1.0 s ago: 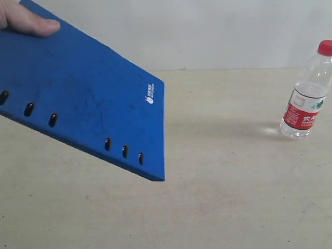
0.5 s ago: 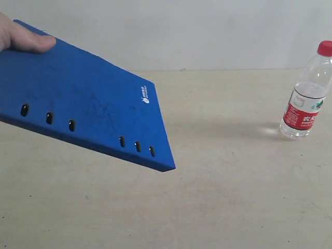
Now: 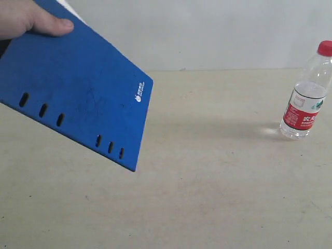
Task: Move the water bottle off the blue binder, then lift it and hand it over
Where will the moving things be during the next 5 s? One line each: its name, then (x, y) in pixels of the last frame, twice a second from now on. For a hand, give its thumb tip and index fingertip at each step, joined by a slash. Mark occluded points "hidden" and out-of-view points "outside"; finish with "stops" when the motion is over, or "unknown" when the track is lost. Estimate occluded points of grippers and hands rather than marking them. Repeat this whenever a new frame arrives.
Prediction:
blue binder: (73, 80) (76, 75) (79, 70) (80, 68) (83, 77) (87, 75) (90, 77) (91, 78) (90, 79) (90, 83) (88, 85)
human hand: (73, 25)/(57, 39) (79, 19)/(62, 34) (85, 12)/(66, 30) (90, 9)/(70, 28) (95, 19)/(74, 36) (97, 18)/(76, 34) (100, 21)/(80, 37) (99, 21)/(80, 37) (98, 23)/(79, 39) (98, 26)/(78, 42) (95, 27)/(76, 44)

